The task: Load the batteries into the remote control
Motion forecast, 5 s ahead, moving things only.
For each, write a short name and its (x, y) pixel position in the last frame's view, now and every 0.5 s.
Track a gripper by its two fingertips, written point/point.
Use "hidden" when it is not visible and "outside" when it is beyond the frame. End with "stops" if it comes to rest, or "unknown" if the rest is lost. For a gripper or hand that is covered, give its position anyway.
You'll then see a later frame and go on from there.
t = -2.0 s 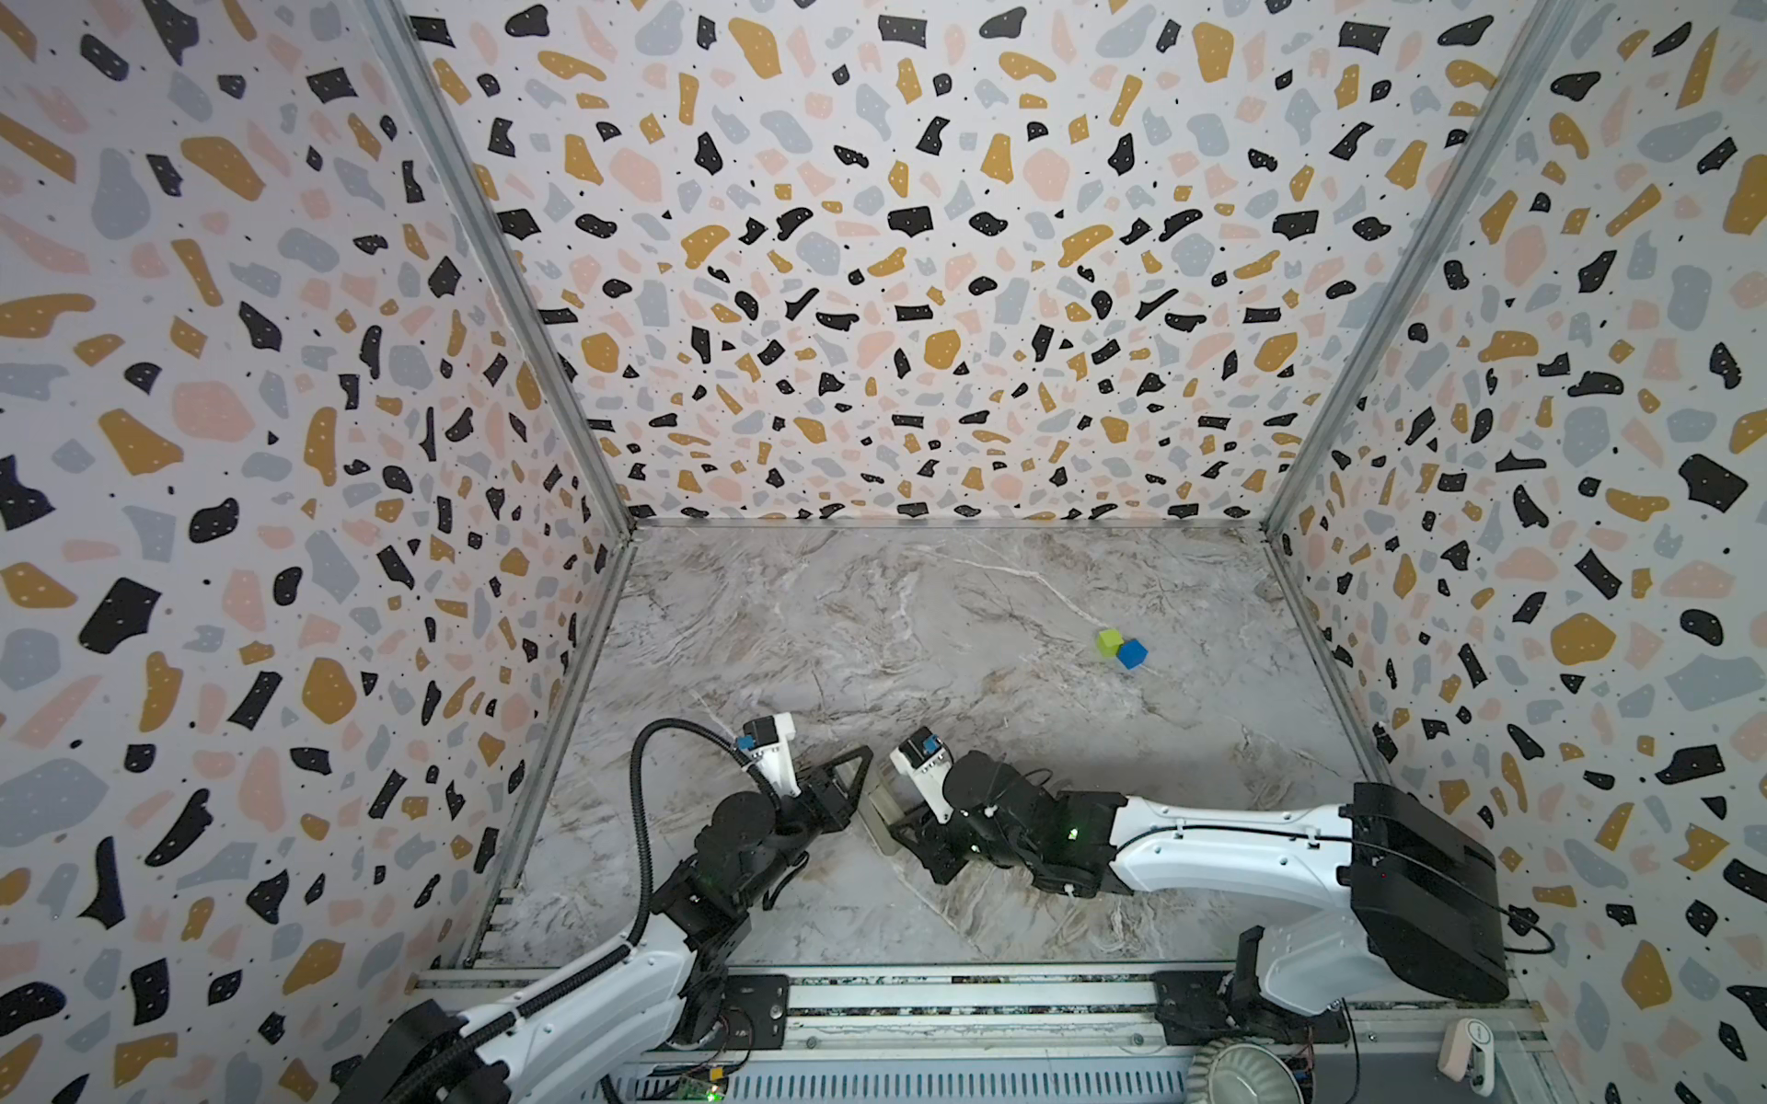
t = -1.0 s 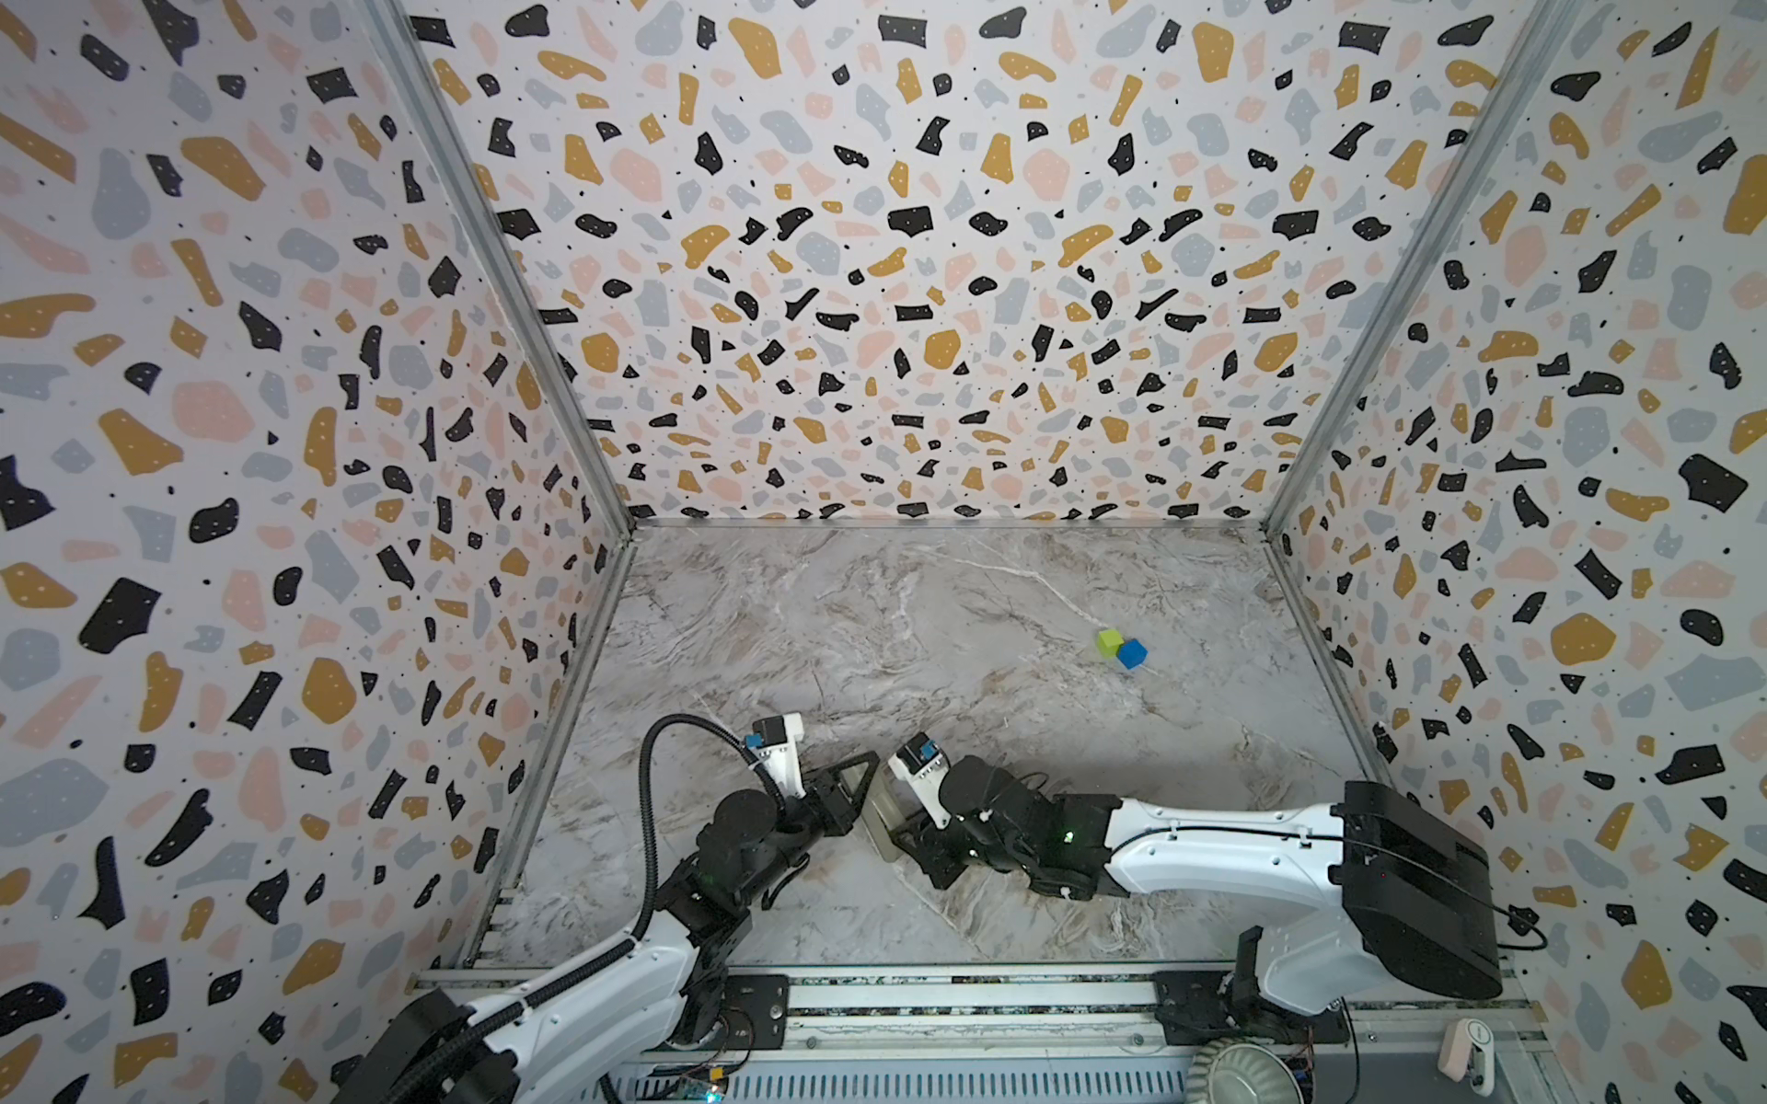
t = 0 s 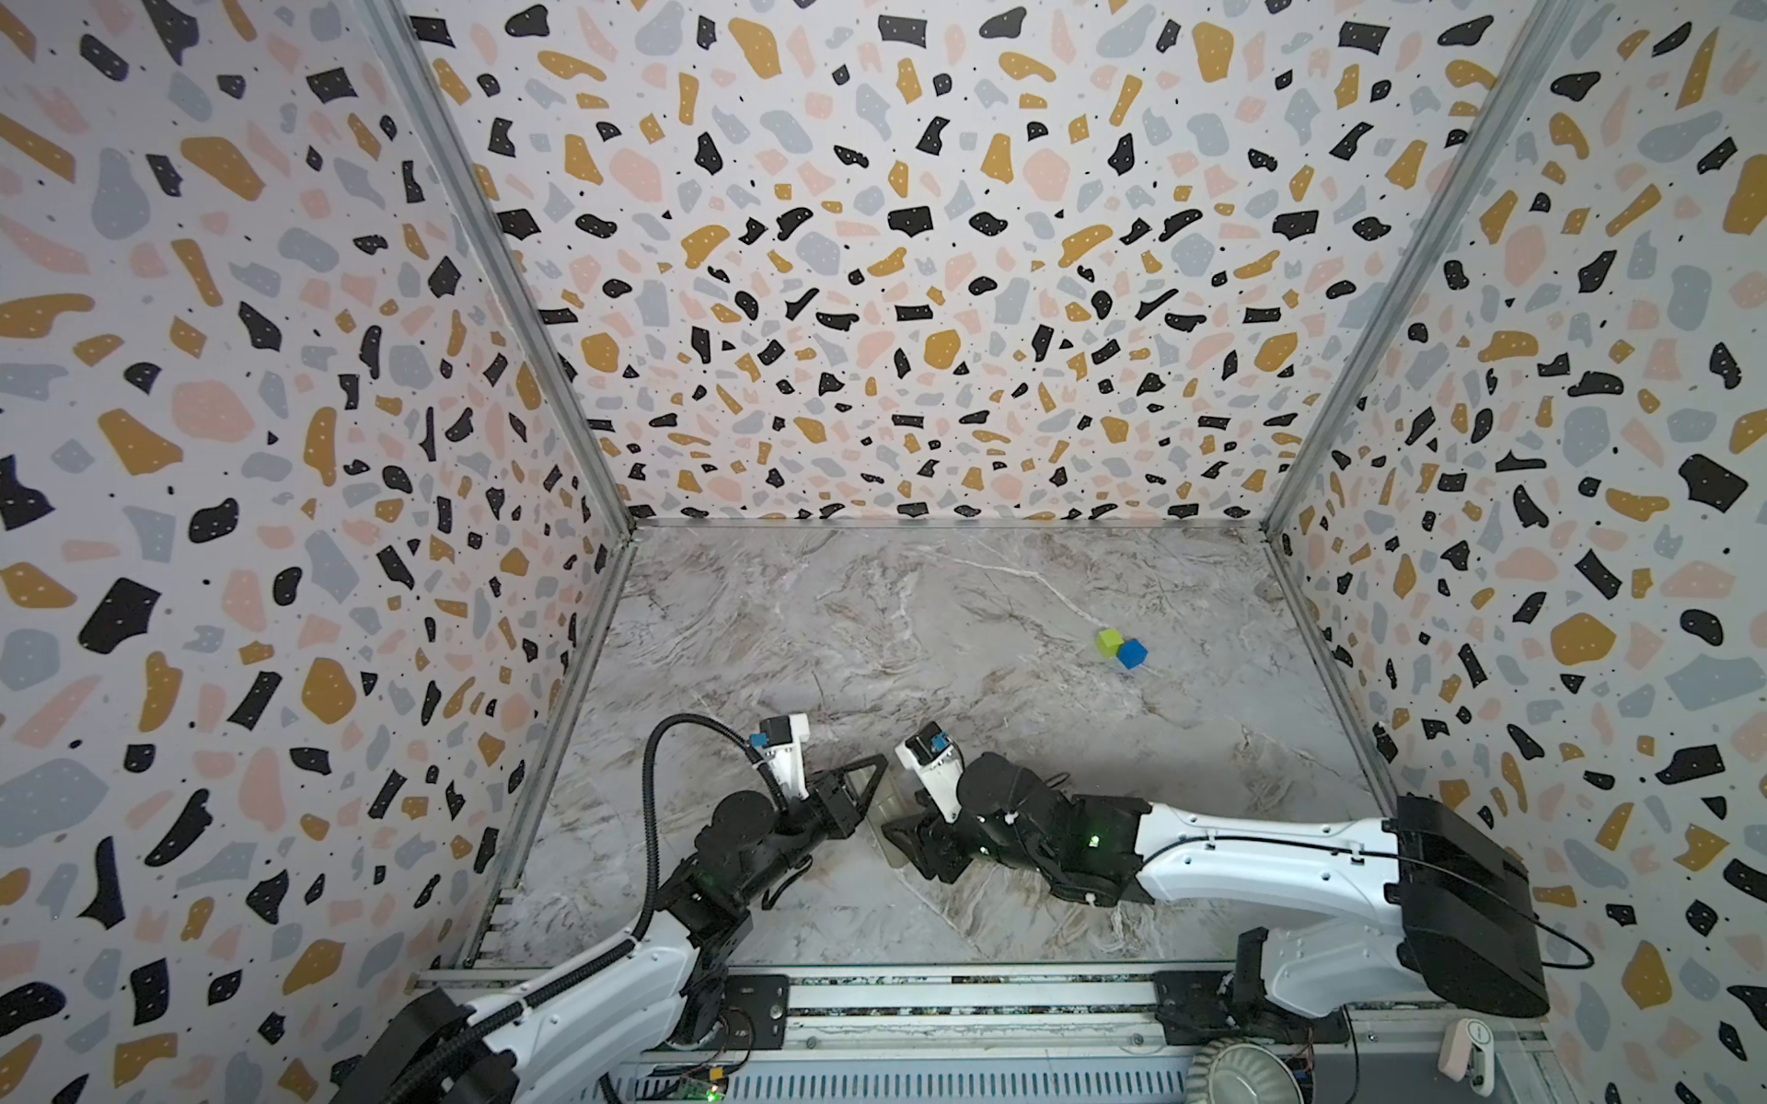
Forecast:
white remote control: (894, 820) (897, 842) (903, 850) (903, 850) (903, 850) (903, 849) (903, 838) (903, 813) (903, 800) (903, 793) (928, 777)
beige battery cover: (900, 836) (903, 861) (908, 867) (908, 867) (908, 867) (908, 867) hidden (911, 820) (911, 817) (911, 810) (937, 797)
robot's left gripper: (876, 763)/(883, 762) (895, 783)/(902, 782) (905, 793)/(911, 793) (909, 792)/(913, 792) (910, 793)/(914, 793) (908, 789)/(913, 789) (905, 787)/(910, 786) (887, 754)/(892, 752) (882, 748)/(887, 745) (880, 744)/(886, 741) (877, 750)/(910, 743)
robot's right gripper: (884, 831)/(915, 800) (912, 898)/(929, 842) (927, 907)/(931, 874) (919, 899)/(922, 872) (920, 889)/(922, 869) (917, 873)/(917, 864) (915, 859)/(923, 826) (908, 831)/(948, 782) (893, 836)/(931, 799) (893, 827)/(920, 802) (935, 811)/(962, 788)

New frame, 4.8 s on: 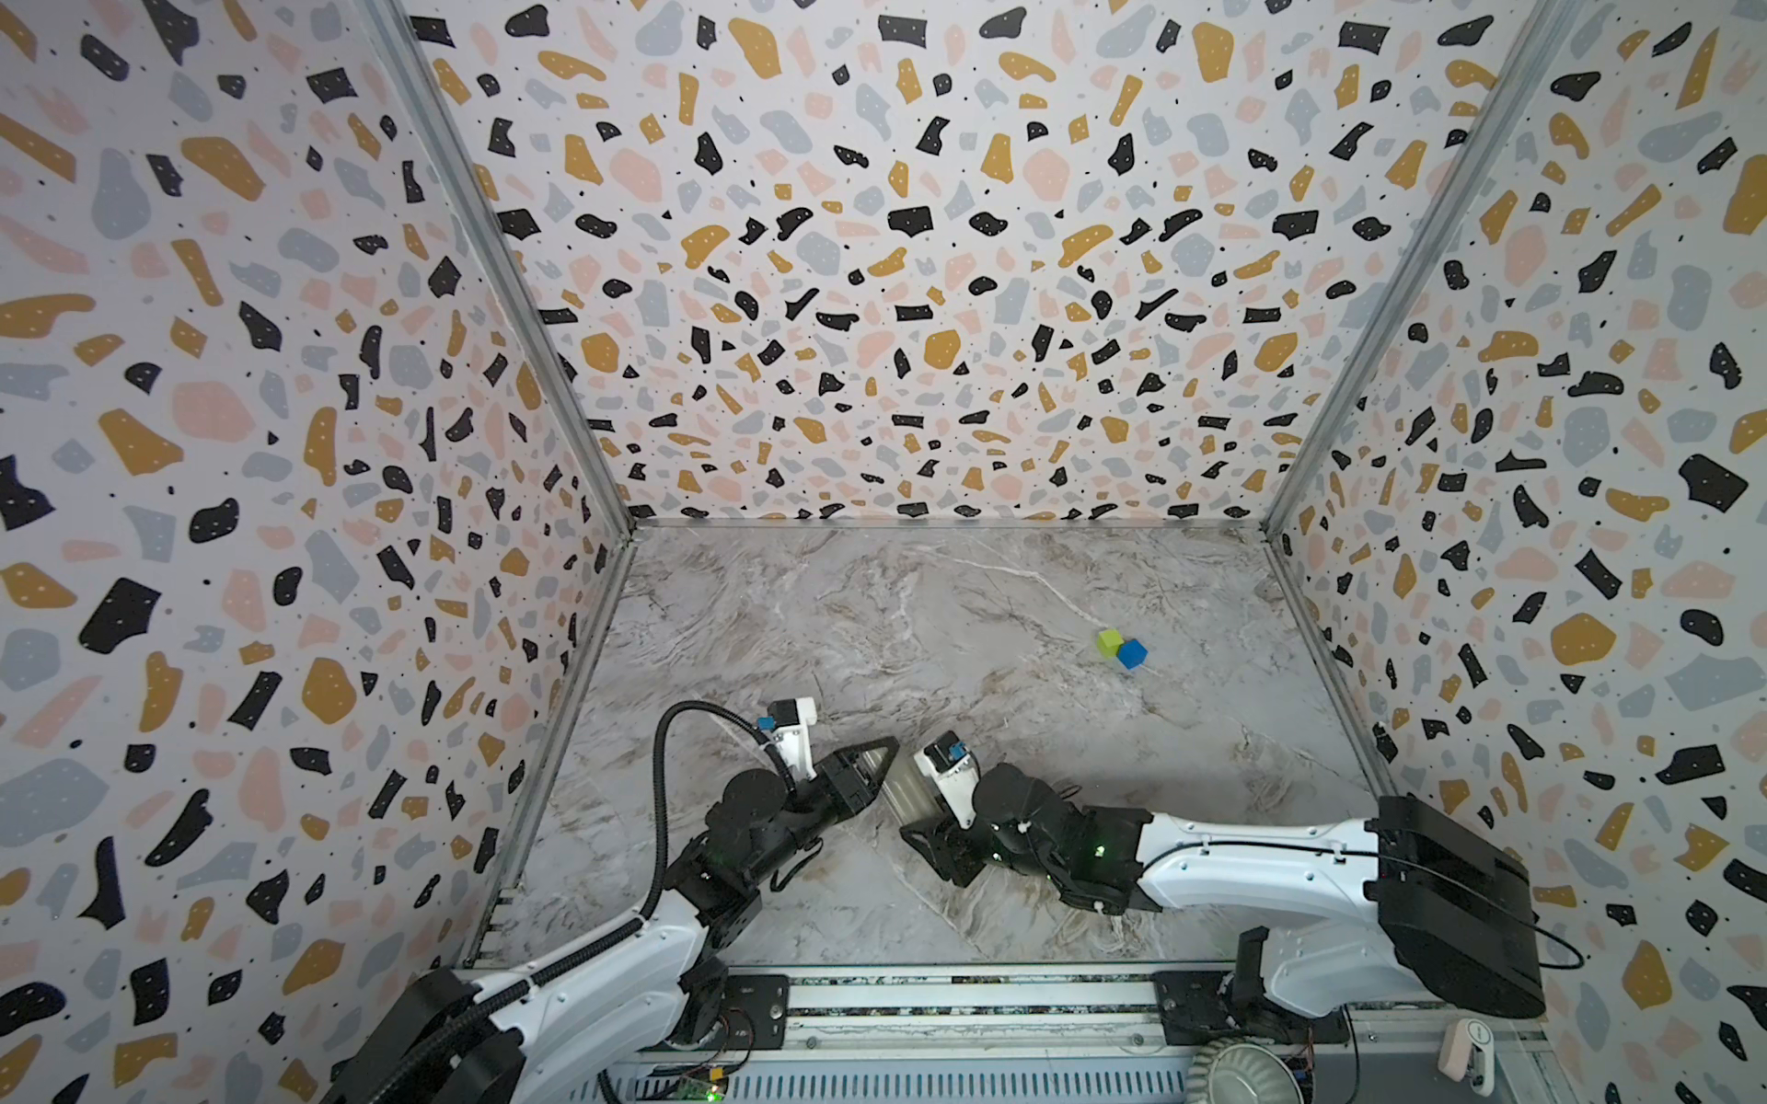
white remote control: (908, 792) (950, 761) (961, 766) (960, 778) (961, 778) (951, 746) (914, 709) (897, 781) stops
beige battery cover: (917, 809) (960, 783) (972, 789) (971, 800) (972, 800) hidden hidden hidden hidden hidden hidden
robot's left gripper: (882, 749)/(894, 743) (898, 747)/(932, 760) (958, 746)/(975, 797) (970, 761)/(978, 806) (975, 770)/(981, 801) (969, 754)/(982, 780) (903, 700)/(935, 705) (885, 765)/(917, 769) (883, 779)/(915, 782) (870, 767)/(925, 770) (790, 686)/(860, 677)
robot's right gripper: (904, 829)/(931, 804) (964, 790)/(985, 762) (968, 835)/(972, 793) (974, 839)/(972, 797) (975, 842)/(970, 801) (980, 847)/(980, 771) (1008, 791)/(1049, 735) (1031, 788)/(1083, 743) (1038, 790)/(1090, 746) (1037, 787)/(1092, 746) (1065, 753)/(1132, 725)

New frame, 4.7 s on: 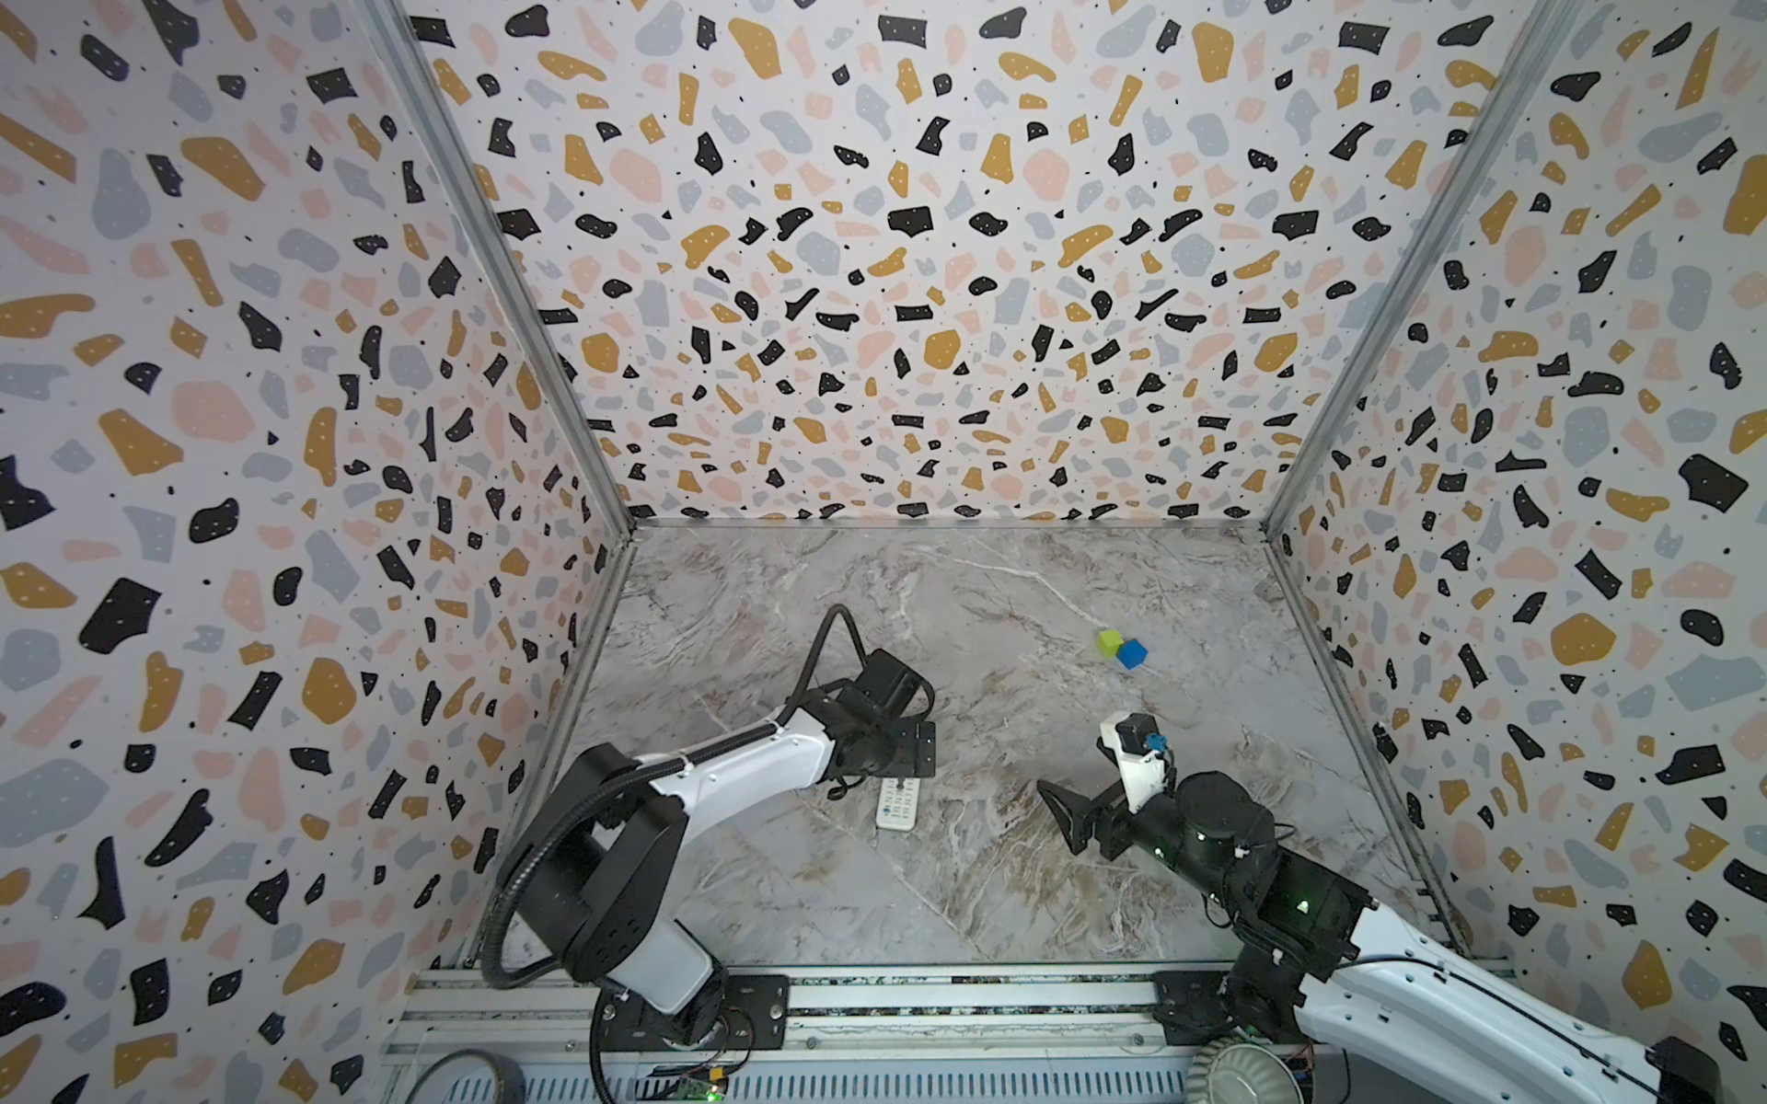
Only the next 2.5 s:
robot's left gripper: (858, 753)/(924, 754) (708, 681)/(781, 657) (652, 709)/(722, 676) (652, 692)/(723, 666) (653, 731)/(725, 708) (654, 708)/(726, 686)
robot's right gripper: (1041, 783)/(1098, 743) (1114, 713)/(1188, 703) (1186, 715)/(1262, 724) (1168, 692)/(1240, 692) (1165, 672)/(1235, 676) (1166, 672)/(1236, 677)

